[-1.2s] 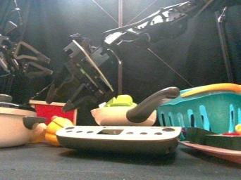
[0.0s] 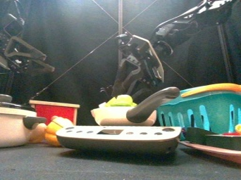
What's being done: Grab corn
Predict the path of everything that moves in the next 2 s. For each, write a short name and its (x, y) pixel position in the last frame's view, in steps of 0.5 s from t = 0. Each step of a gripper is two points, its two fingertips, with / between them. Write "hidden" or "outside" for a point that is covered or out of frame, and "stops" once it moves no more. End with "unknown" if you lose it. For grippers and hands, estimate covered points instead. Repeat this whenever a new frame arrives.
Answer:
green toy vegetable: (121, 103) (121, 103) (120, 104) (118, 104) (114, 104)
left gripper: (46, 57)/(54, 70) (46, 59)/(54, 71) (46, 60)/(54, 72) (46, 63)/(53, 74) (46, 64)/(53, 75)
right gripper: (113, 101)/(124, 106) (118, 101)/(128, 106) (122, 102)/(132, 106) (123, 108)/(130, 112) (120, 111)/(128, 114)

